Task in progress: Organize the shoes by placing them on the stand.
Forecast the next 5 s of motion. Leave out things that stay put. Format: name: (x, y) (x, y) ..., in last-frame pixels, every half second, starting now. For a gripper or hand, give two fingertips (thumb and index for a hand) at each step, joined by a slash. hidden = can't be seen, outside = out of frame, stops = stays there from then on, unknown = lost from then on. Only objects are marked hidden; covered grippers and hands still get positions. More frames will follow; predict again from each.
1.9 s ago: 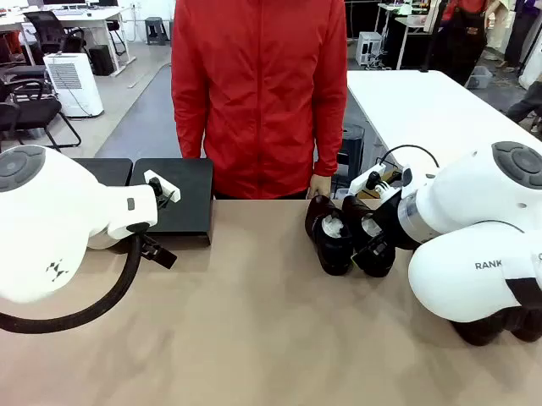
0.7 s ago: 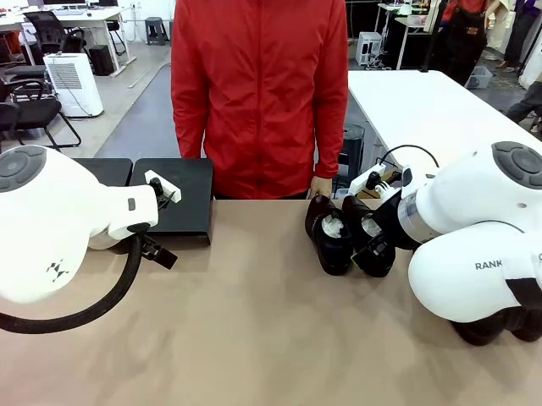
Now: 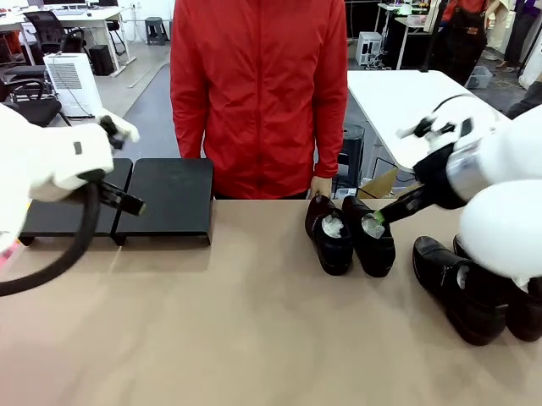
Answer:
black leather dress shoe: (460, 290) (460, 290) (460, 290) (460, 290) (456, 280) (419, 206) (365, 146) (315, 123) (289, 110) (281, 104) (284, 102)
brown wooden shoe brush: hidden hidden hidden hidden hidden hidden hidden hidden (241, 110) (257, 93) (272, 81)
hand on the left: outside outside outside outside outside outside outside outside (240, 100)/(242, 114) (257, 81)/(263, 84) (273, 72)/(284, 66)
hand on the right: (310, 197)/(320, 205) (310, 197)/(320, 205) (349, 187)/(362, 187) (418, 254)/(463, 257) (418, 252)/(464, 252) (386, 187)/(422, 187) (346, 133)/(364, 143) (316, 114)/(315, 139) (301, 101)/(288, 132) (298, 96)/(284, 124) (302, 95)/(285, 122)
robot's left gripper: (131, 202)/(94, 183) (75, 178)/(34, 167) (54, 165)/(12, 158) stops
robot's right gripper: (424, 188)/(391, 203) (507, 164)/(476, 169) (534, 173)/(505, 176) (537, 172)/(507, 175) (537, 172)/(506, 175) (537, 172)/(506, 175) (535, 171)/(504, 173) (482, 170)/(446, 169) (427, 183)/(390, 185) (431, 184)/(393, 188) (403, 200)/(364, 204)

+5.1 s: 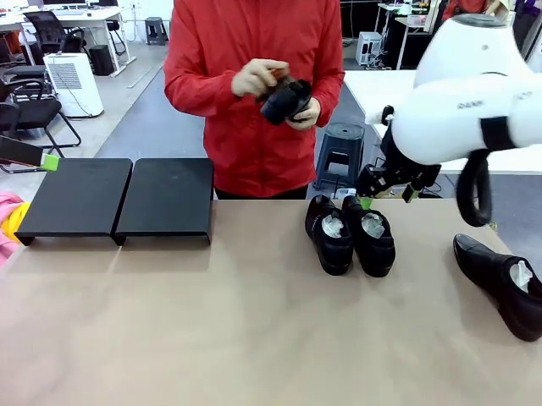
black leather shoe with paper stuffing: (329, 234) (329, 234) (329, 234) (329, 234) (329, 234) (329, 234) (328, 234) (317, 222) (304, 206) (278, 236) (251, 266)
black leather dress shoe: (285, 101) (285, 98) (283, 91) (283, 99) (282, 111) (280, 114) (276, 116) (276, 104) (277, 89) (289, 90) (302, 91)
brown wooden shoe brush: (274, 80) (267, 85) (271, 72) (261, 73) (264, 92) (274, 90) (269, 97) (258, 95) (245, 90) (257, 88) (270, 86)
hand on the left: (276, 73)/(287, 65) (266, 74)/(274, 70) (268, 65)/(279, 59) (257, 64)/(269, 61) (266, 80)/(279, 87) (278, 79)/(294, 84) (272, 85)/(285, 91) (259, 82)/(265, 92) (245, 77)/(241, 92) (258, 75)/(259, 85) (271, 73)/(277, 78)
hand on the right: (303, 96)/(286, 122) (304, 96)/(285, 119) (302, 96)/(285, 117) (311, 93)/(304, 115) (304, 101)/(308, 109) (301, 103)/(305, 111) (299, 107)/(303, 114) (299, 99)/(299, 114) (300, 88)/(294, 112) (307, 80)/(293, 109) (315, 73)/(291, 106)
robot's right gripper: (398, 199)/(360, 203) (370, 197)/(347, 199) (353, 212)/(331, 212) (354, 223)/(331, 223) (354, 230)/(332, 229) (349, 235)/(328, 234) (344, 235)/(340, 235) (339, 231)/(338, 231) (315, 211)/(314, 211) (319, 220)/(317, 219) (263, 265)/(262, 264)

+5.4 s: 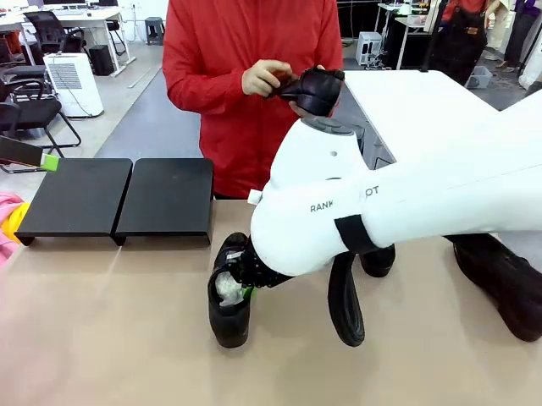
black leather dress shoe: (312, 91) (311, 90) (310, 89) (310, 87) (311, 85) (316, 90) (321, 94) (308, 97) (328, 94) (347, 86) (337, 90)
brown wooden shoe brush: (280, 84) (279, 84) (277, 85) (276, 83) (278, 80) (282, 85) (286, 90) (301, 71) (297, 85) (286, 95) (299, 85)
hand on the left: (282, 72)/(291, 72) (280, 73)/(290, 72) (278, 73)/(288, 73) (277, 71)/(288, 69) (278, 68)/(288, 65) (284, 73)/(294, 69) (290, 78)/(301, 74) (303, 61)/(320, 52) (301, 73)/(314, 65) (285, 86)/(297, 80) (297, 77)/(310, 71)
hand on the right: (321, 67)/(290, 104) (323, 71)/(294, 105) (325, 75)/(297, 106) (324, 75)/(297, 106) (323, 76)/(298, 107) (338, 85)/(312, 113) (353, 94)/(326, 118) (343, 96)/(314, 120) (364, 96)/(332, 118) (380, 105)/(338, 116) (349, 116)/(310, 106)
robot's left gripper: (54, 165)/(12, 158) (54, 165)/(12, 158) (54, 165)/(12, 158) (54, 165)/(12, 158) (56, 166)/(15, 159) (168, 171)/(121, 169) (187, 173)/(139, 172) (247, 203)/(198, 205) (270, 246)/(223, 252) (288, 271)/(242, 274) (289, 289)/(244, 291)
robot's right gripper: (248, 295)/(246, 295) (253, 297)/(238, 295) (270, 293)/(233, 288) (275, 294)/(230, 287) (275, 294)/(230, 288) (340, 272)/(292, 255) (402, 275)/(353, 248) (430, 286)/(381, 256) (444, 289)/(394, 257) stops

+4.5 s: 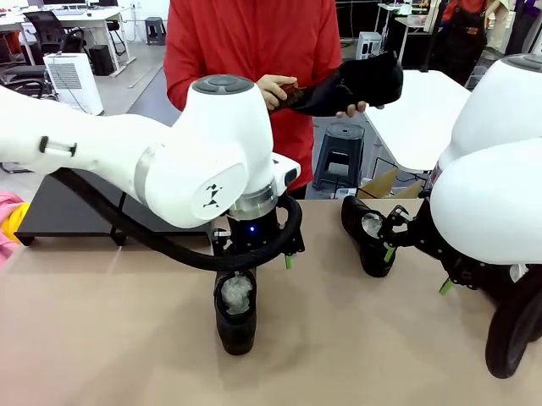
black leather shoe with paper stuffing: (235, 298) (235, 298) (235, 298) (235, 298) (235, 298) (221, 290) (152, 254) (84, 217) (45, 190) (43, 170) (43, 160)
black leather dress shoe: (347, 86) (337, 90) (340, 80) (338, 84) (336, 87) (333, 93) (339, 104) (344, 116) (376, 152) (424, 234) (454, 285)
brown wooden shoe brush: (286, 95) (299, 85) (305, 82) (304, 84) (298, 86) (282, 92) (265, 102) (249, 112) (245, 125) (257, 138) (263, 145)
hand on the left: (285, 86)/(297, 80) (297, 77)/(310, 71) (304, 66)/(310, 76) (304, 69)/(309, 81) (298, 73)/(305, 86) (281, 79)/(289, 92) (265, 90)/(271, 105) (249, 101)/(254, 118) (244, 114)/(248, 132) (258, 128)/(259, 147) (264, 135)/(263, 155)
hand on the right: (380, 105)/(338, 116) (349, 116)/(310, 106) (343, 103)/(322, 84) (344, 110)/(318, 96) (344, 112)/(310, 102) (348, 115)/(316, 104) (341, 112)/(331, 106) (335, 110)/(346, 107) (346, 119)/(371, 120) outside outside
robot's left gripper: (288, 271)/(242, 274) (289, 289)/(244, 291) (284, 298)/(241, 298) (270, 302)/(245, 301) (256, 304)/(253, 304) (253, 292)/(251, 292) (142, 211)/(140, 211) (61, 187)/(58, 187) (70, 192)/(67, 192) (61, 169)/(58, 168) (45, 181)/(43, 181)
robot's right gripper: (441, 289)/(391, 258) (441, 289)/(391, 258) (441, 289)/(391, 258) (441, 289)/(391, 258) (441, 289)/(391, 258) (441, 289)/(391, 258) (441, 289)/(391, 258) (441, 289)/(391, 258) (439, 290)/(390, 258) (396, 321)/(342, 291) (399, 318)/(346, 288)

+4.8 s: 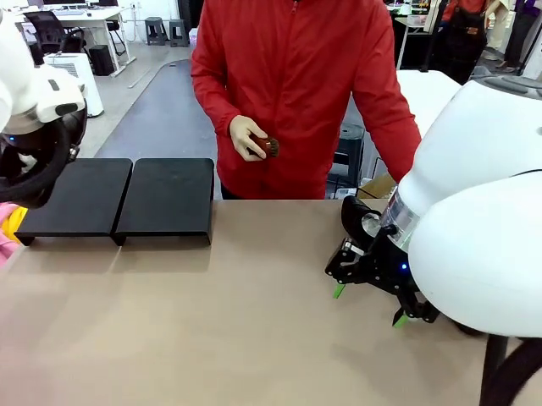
black leather shoe with paper stuffing: (42, 157) (44, 163) (46, 169) (47, 175) (50, 177) (52, 179) stops
black leather dress shoe: (453, 283) (455, 286) (457, 290) stops
black leather dress shoe: hidden hidden hidden (505, 286) (505, 286) (505, 286) (505, 286) (505, 286) hidden (390, 148) (307, 125)
brown wooden shoe brush: (265, 146) (259, 144) (253, 141) (246, 139) (243, 136) (252, 139) (259, 143) (254, 147) (252, 148) (249, 143) (229, 141)
hand on the left: (267, 136)/(265, 156) (260, 134)/(261, 154) (253, 132)/(256, 151) (246, 129)/(252, 148) (243, 128)/(248, 147) (252, 129)/(254, 150) (260, 134)/(259, 155) (255, 140)/(252, 160) (253, 140)/(252, 160) (248, 134)/(250, 154) (228, 132)/(231, 152)
hand on the right: outside outside outside (312, 186)/(318, 192) (307, 186)/(312, 194) outside outside outside outside (377, 130)/(385, 137) (299, 108)/(283, 140)
robot's left gripper: (49, 170)/(47, 170) (52, 186)/(50, 186) (58, 180)/(56, 180) (60, 183)/(58, 183) (62, 184)/(60, 184) (68, 182)/(48, 179) (62, 170)/(39, 167) (67, 178)/(45, 175) (65, 161)/(43, 157) (61, 129)/(34, 122) (137, 186)/(115, 181)

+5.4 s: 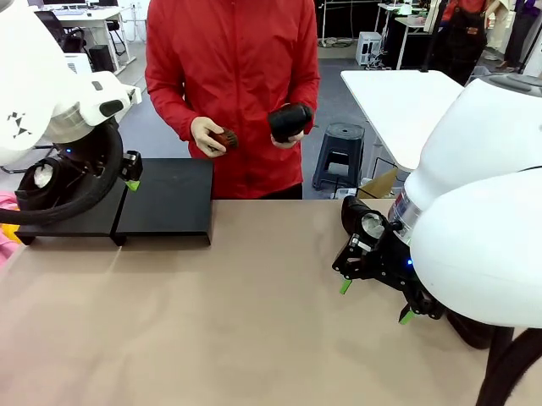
black leather dress shoe: (290, 121) (283, 117) (277, 113) (271, 108) (269, 104) (275, 107) (280, 102) (272, 97) (268, 97) (273, 117) (268, 120)
brown wooden shoe brush: (224, 140) (232, 124) (240, 109) (248, 93) (247, 88) (258, 89) (266, 85) (254, 75) (247, 75) (244, 104) (246, 118)
hand on the left: (223, 131)/(225, 151) (232, 113)/(230, 132) (241, 95)/(234, 113) (250, 77)/(239, 95) (251, 73)/(237, 90) (263, 76)/(255, 87) (268, 76)/(277, 73) (252, 67)/(261, 64) (245, 68)/(254, 65) (243, 90)/(254, 98) (246, 103)/(256, 118)
hand on the right: (285, 106)/(273, 140) (288, 103)/(273, 138) (290, 101)/(273, 137) (292, 98)/(273, 135) (291, 96)/(271, 133) (295, 98)/(270, 131) (296, 99)/(271, 128) (291, 100)/(272, 126) (286, 107)/(286, 122) (285, 110)/(289, 118) (274, 110)/(279, 117)
robot's left gripper: (136, 188)/(114, 184) (163, 223)/(140, 226) stops
robot's right gripper: (400, 319)/(346, 289) (409, 311)/(355, 282) (424, 260)/(373, 245) (413, 247)/(366, 237) (419, 235)/(373, 229) (394, 220)/(353, 216) (380, 223)/(340, 221) (373, 230)/(336, 229) (366, 237)/(340, 237) (359, 237)/(351, 237) (358, 236)/(357, 236)

